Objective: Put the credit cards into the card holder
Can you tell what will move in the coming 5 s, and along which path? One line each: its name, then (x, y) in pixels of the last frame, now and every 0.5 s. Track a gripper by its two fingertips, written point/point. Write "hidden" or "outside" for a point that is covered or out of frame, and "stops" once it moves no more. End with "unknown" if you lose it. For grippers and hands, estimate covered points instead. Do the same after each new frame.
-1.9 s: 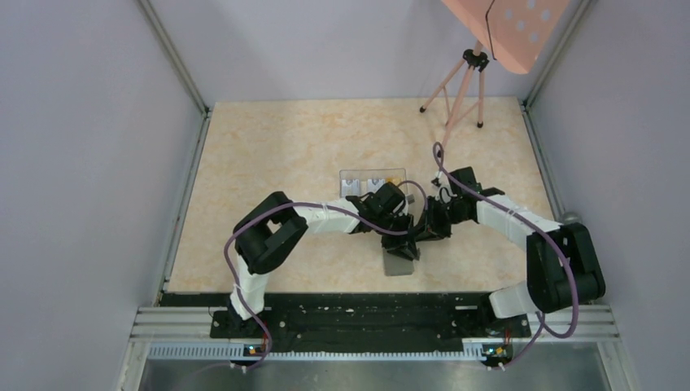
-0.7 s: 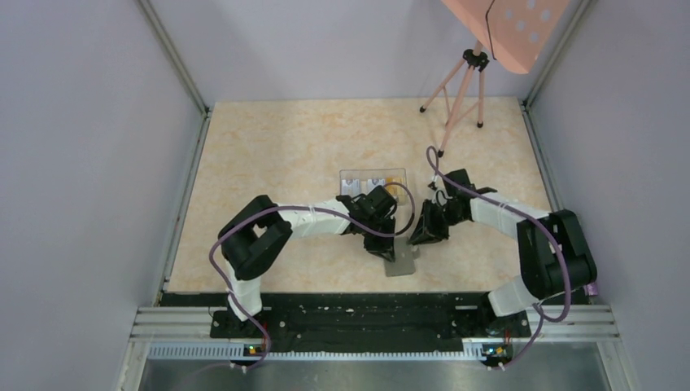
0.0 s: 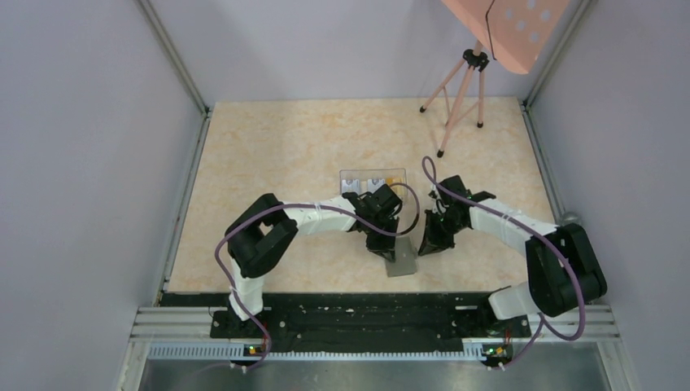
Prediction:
robot's left gripper: (394, 260)/(394, 260) (393, 260)/(395, 260) (393, 259)/(404, 258) (398, 255)/(405, 253) (404, 252)/(404, 252) (403, 248)/(403, 248) (399, 250)/(399, 250) stops
robot's right gripper: (420, 253)/(420, 253) (412, 252)/(412, 252) (410, 252)/(410, 252) (410, 252)/(410, 252) (409, 252)/(410, 252) (409, 250)/(409, 250) (408, 249)/(408, 249) stops

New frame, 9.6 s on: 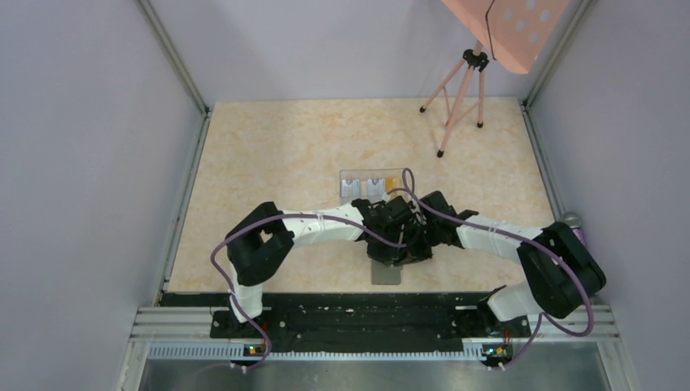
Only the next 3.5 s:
robot's left gripper: (389, 264)/(389, 264) (388, 266)/(388, 266) (373, 245)/(396, 248) (343, 211)/(363, 202) (271, 197)/(297, 189) (237, 209)/(267, 204) (230, 195)/(258, 189) (238, 188)/(266, 185)
robot's right gripper: (395, 263)/(395, 263) (394, 263)/(395, 263) (393, 237)/(409, 240) (419, 210)/(441, 223) (455, 191)/(484, 202) (473, 199)/(503, 210) (466, 189)/(497, 195) (470, 186)/(501, 193)

